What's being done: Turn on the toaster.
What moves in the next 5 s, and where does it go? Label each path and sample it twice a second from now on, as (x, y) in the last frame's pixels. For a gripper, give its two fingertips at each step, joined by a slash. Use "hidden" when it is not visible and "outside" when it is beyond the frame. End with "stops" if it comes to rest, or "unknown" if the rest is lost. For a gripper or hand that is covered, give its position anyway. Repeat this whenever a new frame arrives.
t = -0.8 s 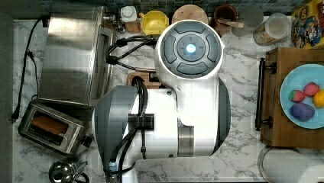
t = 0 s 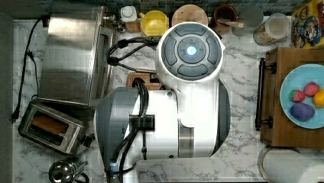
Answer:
gripper: (179, 81)/(173, 81) (158, 93)/(153, 93) (122, 116)/(117, 117) (100, 138)/(94, 139) (88, 146)/(82, 146) (78, 149)/(73, 147) (91, 156)/(87, 153) (81, 152)/(77, 149) (82, 151)/(78, 149) (86, 147)/(82, 145) (91, 147)/(88, 145)

